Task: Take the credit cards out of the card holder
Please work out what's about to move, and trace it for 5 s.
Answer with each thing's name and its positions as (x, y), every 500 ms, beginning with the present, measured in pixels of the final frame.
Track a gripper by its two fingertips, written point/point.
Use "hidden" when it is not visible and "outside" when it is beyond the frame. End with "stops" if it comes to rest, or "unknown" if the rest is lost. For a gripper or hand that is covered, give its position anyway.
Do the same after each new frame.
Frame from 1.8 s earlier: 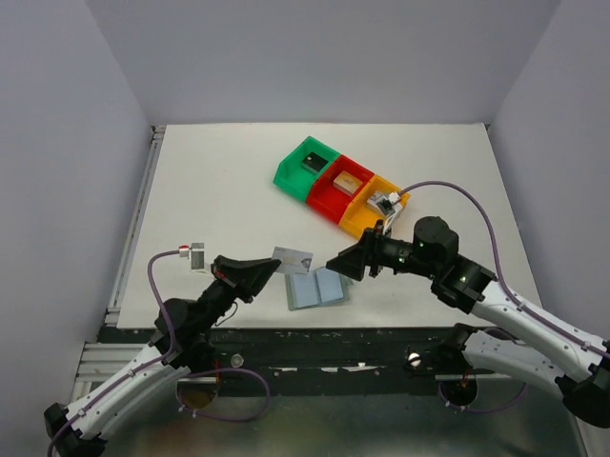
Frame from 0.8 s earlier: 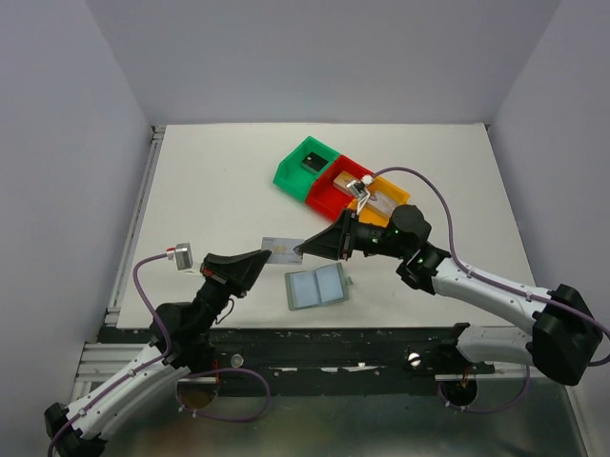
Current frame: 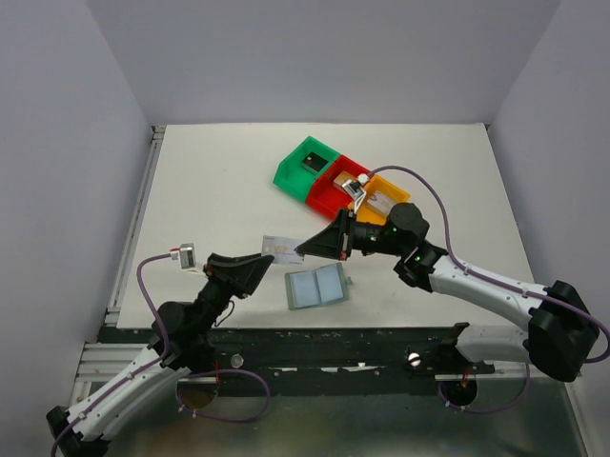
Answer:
silver credit card: (283, 249) (282, 248) (275, 243) (268, 232) (235, 216) (231, 189) (222, 198) (223, 203) (223, 207) stops
robot's left gripper: (270, 252)/(272, 255) (270, 255)/(272, 257) (270, 255)/(270, 255) (259, 239)/(259, 239) (230, 216)/(230, 216) (222, 188)/(222, 188) (214, 195)/(214, 195) (214, 200)/(214, 200) (211, 207)/(213, 203) (202, 210)/(210, 198) (205, 215)/(222, 198)
robot's right gripper: (298, 249)/(298, 249) (297, 248)/(297, 248) (298, 249)/(298, 249) (320, 247)/(334, 243) (341, 263)/(359, 256) (345, 273)/(363, 266) (341, 276)/(361, 269) (340, 278)/(360, 270) (340, 278)/(359, 271) (342, 280)/(362, 273) (342, 273)/(366, 267)

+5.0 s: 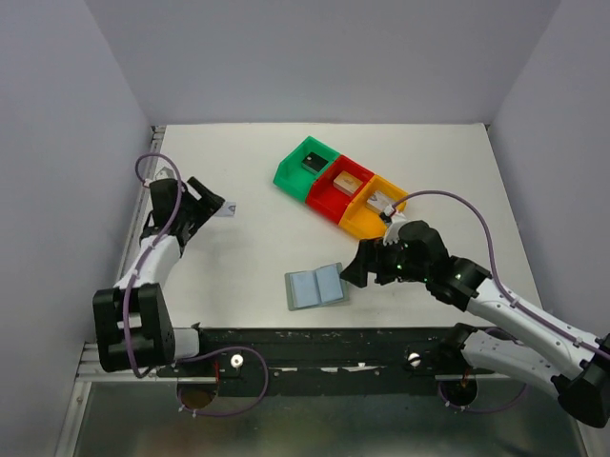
robot's left gripper: (204, 215)/(221, 198) (258, 250)/(283, 242) (279, 272)/(298, 271) (284, 276)/(296, 276) (283, 278)/(304, 278) (287, 280)/(307, 280) (293, 283)/(311, 284) (291, 286)/(309, 287) (291, 287)/(309, 288) (294, 287)/(311, 289) (307, 284)/(322, 288)
robot's right gripper: (342, 273)/(365, 267) (337, 276)/(360, 271) (329, 281)/(351, 280) (345, 283)/(357, 282) (351, 281)/(351, 281) (349, 290)/(349, 290) (349, 291)/(349, 291) (348, 290)/(348, 290) stops

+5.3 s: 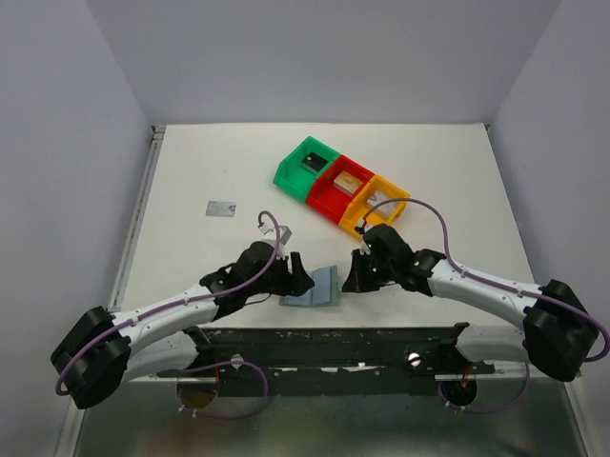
robot's left gripper: (297, 280)/(313, 283) (285, 290)/(303, 291) (293, 290)/(310, 292) (299, 284)/(315, 288) (305, 283)/(320, 287) (322, 280)/(336, 287) (320, 281)/(335, 287) (312, 283)/(328, 289) stops

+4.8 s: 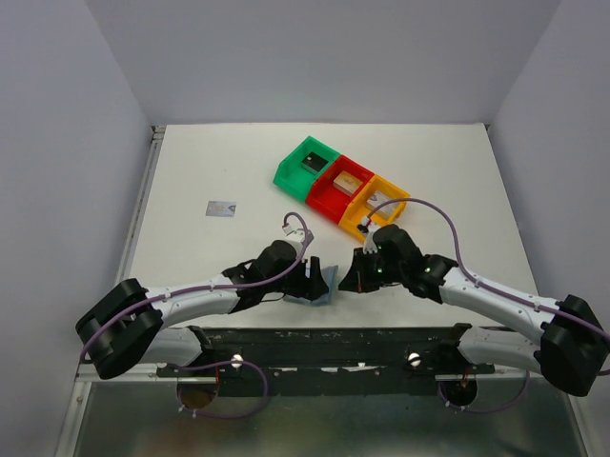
robot's left gripper: (311, 283)/(328, 289) (313, 284)/(327, 289) (292, 279)/(315, 283) (295, 278)/(310, 281) (299, 282)/(308, 284) (300, 284)/(306, 285) (300, 287)/(303, 287) (300, 288)/(302, 289) (300, 289)/(302, 289) (299, 288)/(303, 289) (293, 289)/(305, 291)
robot's right gripper: (341, 286)/(341, 286) (340, 285)/(340, 285) (340, 285)/(340, 285) (346, 286)/(346, 286) (354, 285)/(366, 283) (329, 275)/(336, 274) (316, 283)/(323, 283) (314, 289)/(320, 290) stops

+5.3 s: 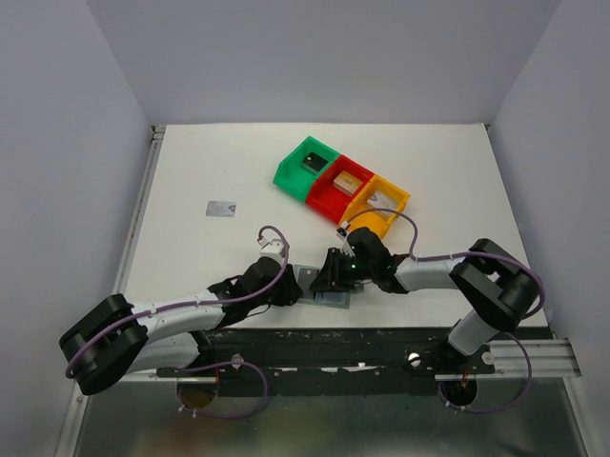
robot's left gripper: (294, 290)/(302, 291) (294, 290)/(299, 291) (289, 287)/(298, 289) (286, 284)/(293, 285) (292, 280)/(292, 280) (294, 282)/(294, 282) stops

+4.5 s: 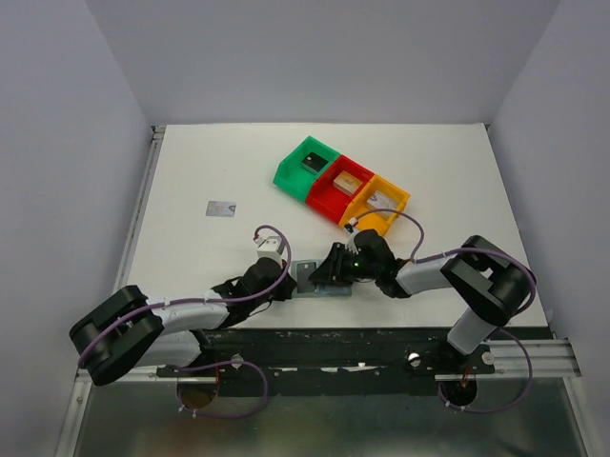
black credit card: (307, 277) (308, 276) (308, 276) (310, 275) (314, 275) (319, 276) (323, 276) (326, 275) (330, 275) (331, 266) (330, 260)
robot's left gripper: (297, 283)/(297, 283) (297, 283)/(297, 283) (298, 283)/(298, 283) (298, 282)/(298, 282) (298, 282)/(298, 282) (298, 282)/(298, 282) (298, 282)/(298, 282) (298, 281)/(298, 281) (298, 281)/(298, 281) (287, 282)/(300, 283) (270, 250)/(294, 254)
robot's right gripper: (309, 277)/(314, 280) (305, 279)/(310, 281) (304, 282)/(308, 283) (306, 280)/(310, 282) (309, 281)/(314, 282) (313, 282)/(318, 283) (318, 281)/(321, 281) (323, 280)/(323, 280) (330, 282)/(330, 282) (337, 275)/(337, 275) (333, 267)/(333, 267)

